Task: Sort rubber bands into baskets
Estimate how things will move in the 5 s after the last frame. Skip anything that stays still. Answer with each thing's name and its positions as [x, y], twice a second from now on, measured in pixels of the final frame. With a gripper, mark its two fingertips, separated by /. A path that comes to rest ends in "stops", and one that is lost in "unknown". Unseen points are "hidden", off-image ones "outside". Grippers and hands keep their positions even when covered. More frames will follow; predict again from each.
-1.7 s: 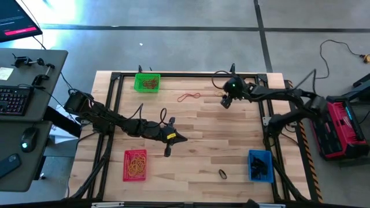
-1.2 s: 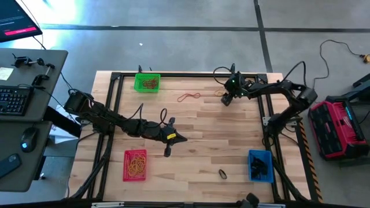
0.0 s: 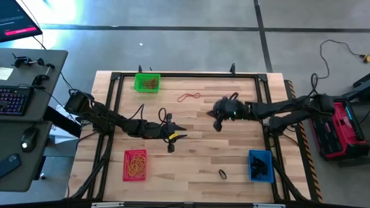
yellow rubber band: [207, 116] [204, 125] [201, 134] [200, 138] [200, 140] [196, 142] [175, 152] [149, 164] [139, 166] stops
robot's left gripper: [187, 130]/[187, 135] [195, 129]/[196, 138] [197, 129]/[199, 137] [199, 132]/[200, 140] [201, 138]/[200, 143] [198, 142]/[198, 142] [178, 147]/[178, 147] [147, 164]/[147, 164] [136, 165]/[136, 165] [135, 163]/[134, 166] [146, 151]/[146, 153]
robot's right gripper: [208, 112]/[208, 112] [203, 128]/[203, 128] [202, 133]/[202, 133] [202, 138]/[202, 138] [202, 139]/[202, 139] [202, 140]/[202, 138] [201, 140]/[202, 133] [202, 140]/[203, 133] [202, 140]/[203, 133] [202, 139]/[203, 132] [202, 135]/[203, 128]

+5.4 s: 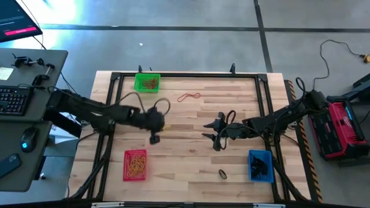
red rubber band: [188, 97] [188, 97] [188, 97] [188, 97] [188, 97] [185, 94] [174, 86] [166, 84] [158, 82] [152, 81] [152, 83]
robot's left gripper: [165, 129]/[165, 129] [176, 107]/[176, 107] [177, 99]/[178, 102] [179, 98]/[180, 102] [180, 99]/[181, 102] [176, 94]/[176, 94] [173, 81]/[173, 81] [158, 69]/[158, 69] [147, 73]/[147, 73] [140, 75]/[140, 75] [144, 77]/[144, 77]

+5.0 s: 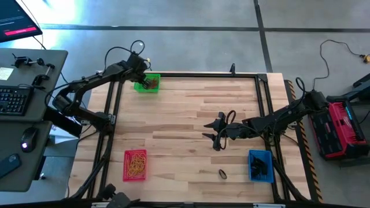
robot's left gripper: [144, 77]/[144, 77] [150, 85]/[150, 85] [150, 82]/[152, 84] [162, 92]/[163, 94] [166, 111]/[167, 114] [166, 126]/[166, 129] [166, 129]/[165, 132] stops
robot's right gripper: [202, 133]/[204, 127] [202, 133]/[204, 127] [202, 134]/[204, 127] [204, 136]/[205, 130] [212, 149]/[214, 144] [219, 171]/[221, 164] [221, 172]/[223, 165] [223, 173]/[224, 170] [236, 168]/[236, 168] [253, 157]/[253, 157] [258, 160]/[258, 160]

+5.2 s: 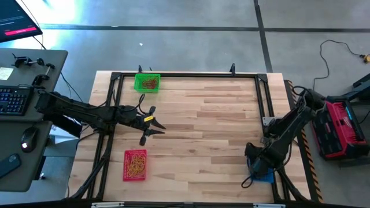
robot's left gripper: [166, 129]/[165, 133] [166, 129]/[165, 133] [166, 127]/[166, 129] [165, 118]/[165, 118] [155, 116]/[155, 116] [145, 113]/[145, 113] [143, 109]/[143, 110] [143, 102]/[143, 102] [141, 95]/[141, 95] stops
robot's right gripper: [258, 159]/[258, 158] [257, 159]/[258, 155] [234, 139]/[234, 139] [221, 123]/[221, 123] [225, 118]/[225, 118] [232, 114]/[232, 114] [234, 107]/[234, 107] [235, 106]/[235, 106] [234, 102]/[234, 102] stops

